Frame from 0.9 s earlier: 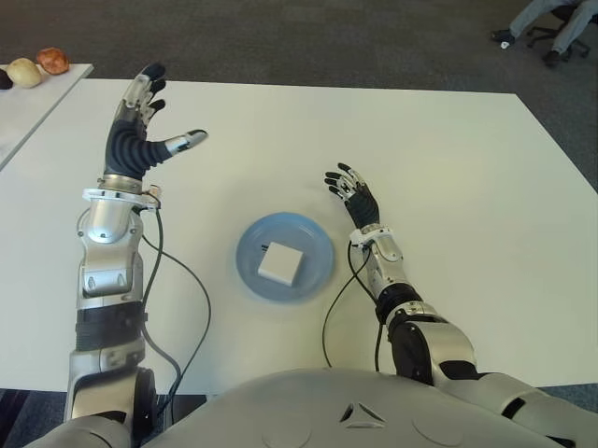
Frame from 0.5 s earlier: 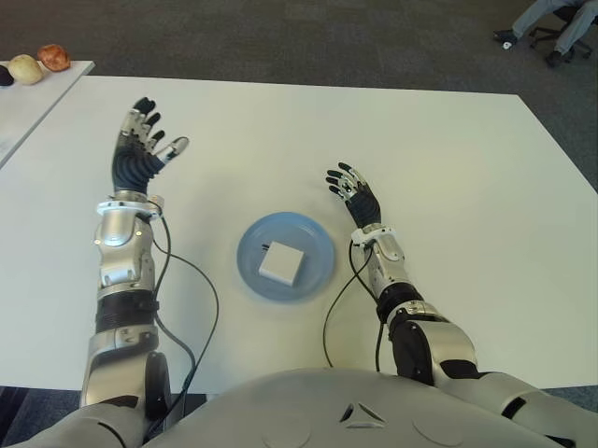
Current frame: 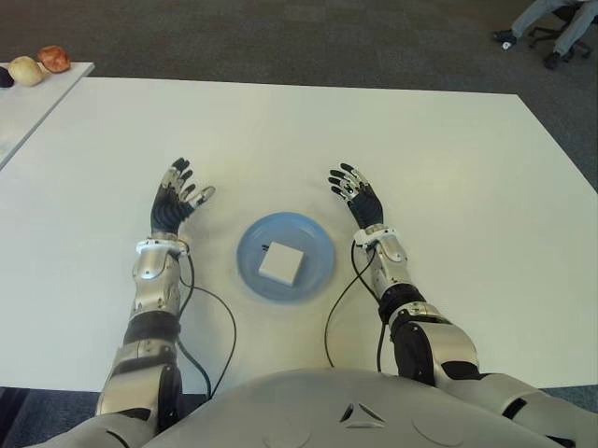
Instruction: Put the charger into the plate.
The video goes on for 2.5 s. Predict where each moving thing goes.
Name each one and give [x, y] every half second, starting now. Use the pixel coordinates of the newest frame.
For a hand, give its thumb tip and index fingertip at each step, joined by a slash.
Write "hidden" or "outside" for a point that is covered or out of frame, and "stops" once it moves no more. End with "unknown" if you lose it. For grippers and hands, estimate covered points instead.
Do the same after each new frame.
left robot hand: [212, 189]/[181, 161] [212, 198]/[185, 173] [216, 198]/[192, 174] [220, 199]/[197, 175] [223, 202]/[200, 178] [227, 205]/[202, 181]

